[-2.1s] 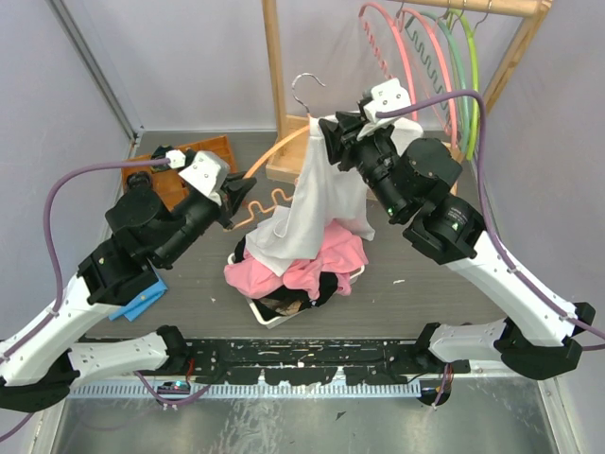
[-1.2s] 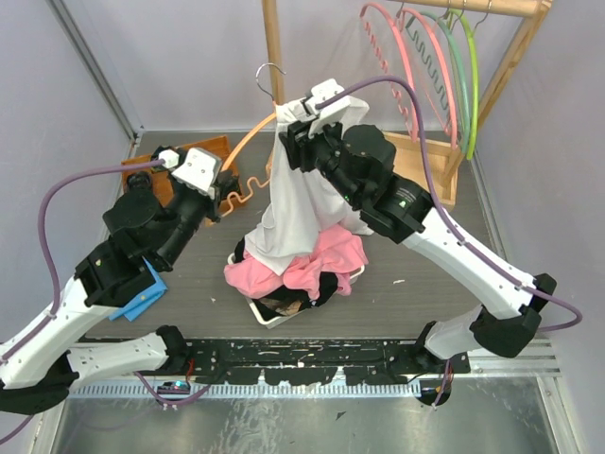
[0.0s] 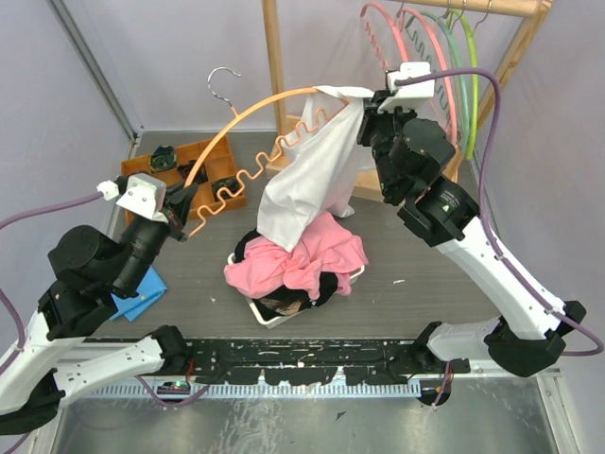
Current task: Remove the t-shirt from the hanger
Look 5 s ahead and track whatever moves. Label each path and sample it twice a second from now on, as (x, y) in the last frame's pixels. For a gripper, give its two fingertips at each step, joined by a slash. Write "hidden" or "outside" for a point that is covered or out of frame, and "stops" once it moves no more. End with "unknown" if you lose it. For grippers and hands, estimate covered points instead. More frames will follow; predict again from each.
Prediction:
white t-shirt: (320, 166) (333, 174) (335, 171) (355, 145) (329, 156) (291, 212) (282, 239) (283, 244) (285, 249) (287, 248) (289, 247)
orange hanger: (256, 146) (233, 131) (246, 130) (261, 121) (245, 108) (232, 101) (238, 100) (247, 83) (240, 52) (281, 74) (321, 75)
robot's left gripper: (194, 180)/(195, 181) (170, 176)/(171, 176) (192, 166)/(193, 166) (212, 155)/(213, 155) (196, 146)/(197, 146) (178, 142)/(180, 142) (186, 143)/(188, 143) (212, 126)/(213, 127) (200, 103)/(202, 103) (231, 114)/(232, 115) (287, 106)/(288, 106)
robot's right gripper: (369, 96)/(369, 96) (379, 108)/(379, 108) (361, 106)/(361, 106) (372, 39)/(372, 39) (328, 44)/(328, 44) (251, 154)/(251, 154) (309, 197)/(309, 197) (303, 236)/(303, 236) (291, 256)/(307, 251) (312, 208)/(335, 205) (369, 184)/(395, 185)

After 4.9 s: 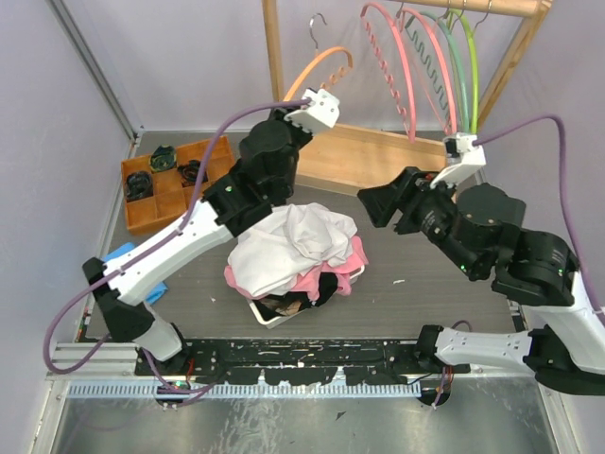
orange hanger: (317, 78) (320, 61) (317, 41) (315, 27) (314, 29) (310, 37) (308, 42) (307, 43) (301, 44) stops
robot's left gripper: (279, 109)/(280, 109) (291, 80)/(291, 81) (287, 66)/(288, 67) (287, 62)/(288, 62) (285, 63)/(286, 64) (282, 70)/(293, 74) (263, 75)/(304, 89) (172, 113)/(223, 114) (162, 169)/(203, 163) (160, 179)/(195, 166) (160, 178)/(193, 163)
robot's right gripper: (358, 189)/(383, 189) (388, 180)/(415, 182) (401, 175)/(430, 178) (403, 174)/(432, 177) (404, 173)/(433, 176) (401, 172)/(432, 175) (407, 168)/(439, 173) (421, 174)/(462, 191) (449, 200)/(483, 223) (443, 197)/(484, 217) (424, 201)/(464, 218)

